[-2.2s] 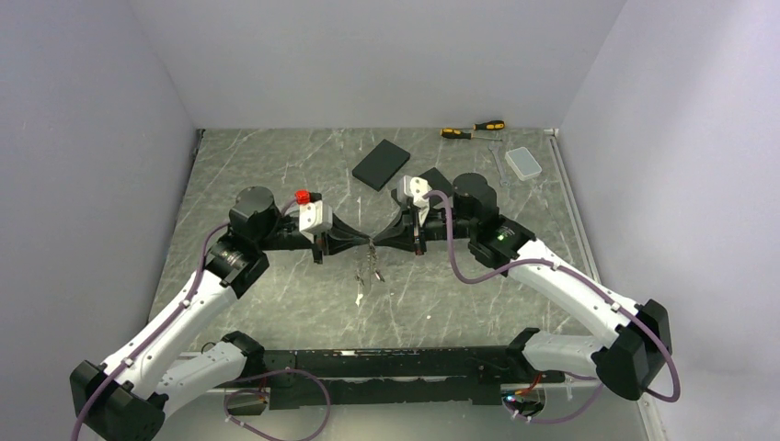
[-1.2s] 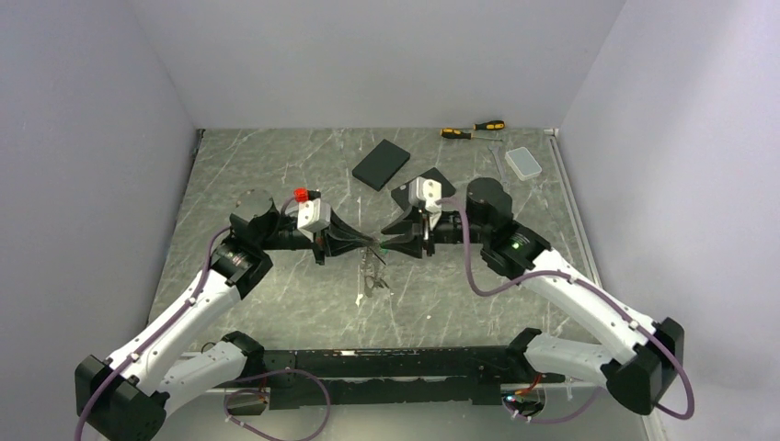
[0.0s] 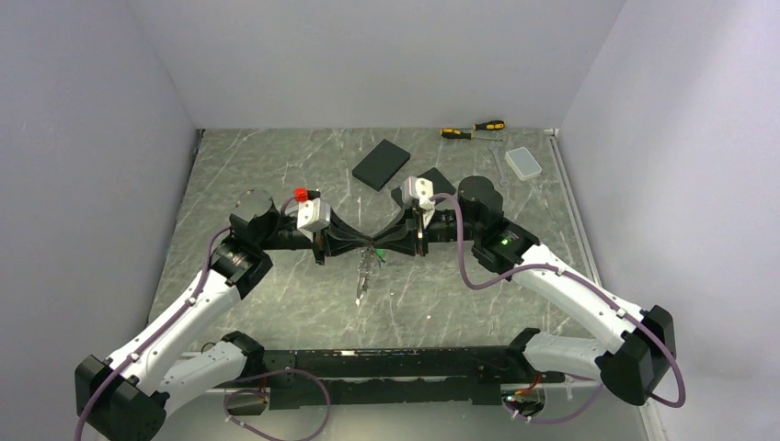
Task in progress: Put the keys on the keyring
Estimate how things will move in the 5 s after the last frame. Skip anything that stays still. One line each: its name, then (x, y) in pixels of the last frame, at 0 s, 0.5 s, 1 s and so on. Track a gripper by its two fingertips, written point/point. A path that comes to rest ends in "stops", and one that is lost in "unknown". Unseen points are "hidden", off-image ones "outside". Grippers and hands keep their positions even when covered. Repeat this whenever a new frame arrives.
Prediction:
large metal keyring with tagged keys: (368, 266) (367, 266) (377, 254) (381, 241) (376, 244) (369, 247) (365, 254) (362, 256) (361, 255) (366, 252) (378, 256)
robot's left gripper: (372, 241)/(372, 241) (372, 238)/(372, 243) (361, 216)/(369, 256) (368, 217)/(379, 246) (375, 230)/(375, 230) (368, 234)/(368, 234) (362, 243)/(364, 252) (343, 227)/(358, 263) (370, 261)/(377, 292) (376, 253)/(391, 279) (361, 231)/(383, 254)
robot's right gripper: (373, 243)/(373, 238) (372, 243)/(372, 243) (380, 229)/(380, 228) (384, 217)/(384, 217) (381, 221)/(381, 221) (378, 232)/(378, 232) (370, 250)/(371, 250) (364, 251)/(364, 251) (369, 240)/(369, 240) (376, 235)/(376, 235) (377, 232)/(377, 232)

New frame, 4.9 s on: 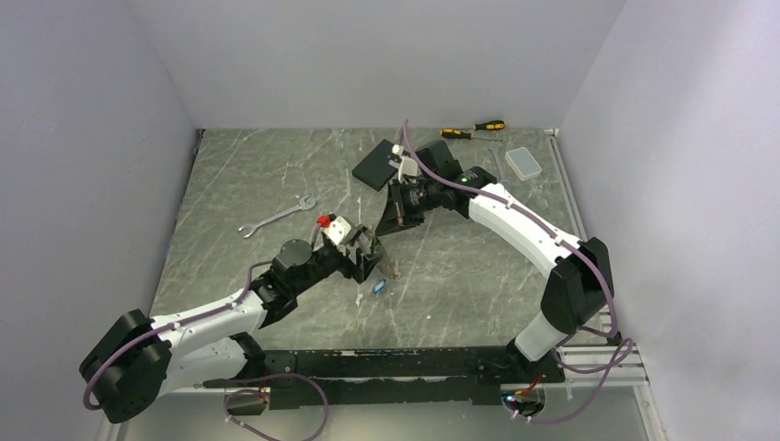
robot's left gripper: (362, 232)/(383, 254) (371, 234)/(377, 242) (371, 238)/(372, 239) (372, 241)/(372, 241) (373, 242)/(373, 242) (371, 239)/(371, 239) (371, 242)/(371, 242) (373, 254)/(373, 254) (370, 261)/(370, 261) (366, 261)/(366, 261) (356, 252)/(356, 252)
robot's right gripper: (377, 232)/(377, 232) (376, 235)/(377, 235) (377, 233)/(377, 233) (381, 235)/(381, 235) (383, 240)/(384, 240) (385, 242)/(385, 242) (383, 251)/(383, 251) (384, 253)/(384, 253) (380, 253)/(381, 253) (375, 253)/(375, 253) (366, 241)/(367, 241)

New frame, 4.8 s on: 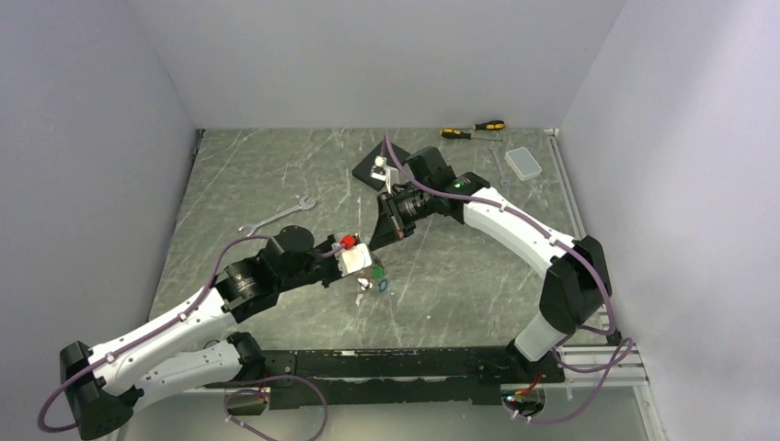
large metal keyring with tagged keys: (368, 268) (361, 256) (360, 255) (358, 255) (356, 256) (356, 256) (358, 260) (361, 265) (360, 254) (367, 235) (351, 163)
robot's left gripper: (359, 255)/(359, 255) (355, 248)/(355, 248) (355, 244)/(355, 244) (350, 244)/(350, 244) (348, 241)/(348, 241) (350, 244)/(350, 244) (351, 243)/(351, 243) (357, 244)/(357, 244) (357, 227)/(357, 227) (360, 204)/(360, 204) (347, 136)/(347, 136)
robot's right gripper: (370, 247)/(370, 247) (363, 236)/(363, 236) (361, 237)/(361, 237) (360, 243)/(360, 243) (359, 243)/(359, 243) (356, 234)/(356, 234) (359, 233)/(360, 233) (362, 223)/(369, 219) (378, 239)/(384, 228) (369, 240)/(378, 226) (388, 215)/(404, 203)

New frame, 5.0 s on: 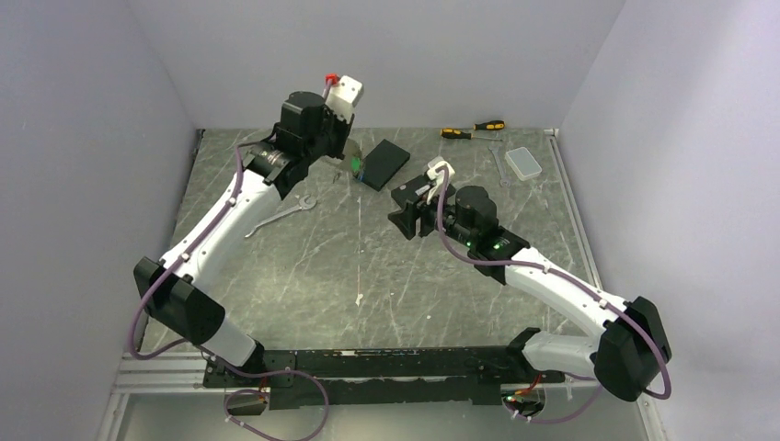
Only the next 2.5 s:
large metal keyring with tagged keys: (350, 157) (361, 241) (362, 249) (357, 254) stops
robot's left gripper: (347, 133)/(347, 133) (347, 248)/(347, 248) (349, 271)/(349, 271) (316, 260)/(347, 272) (291, 220)/(326, 233) (267, 206)/(305, 214)
robot's right gripper: (389, 215)/(406, 203) (397, 222)/(414, 209) (396, 225)/(413, 212) (395, 224)/(415, 210) (413, 205)/(442, 195) (416, 197)/(450, 191)

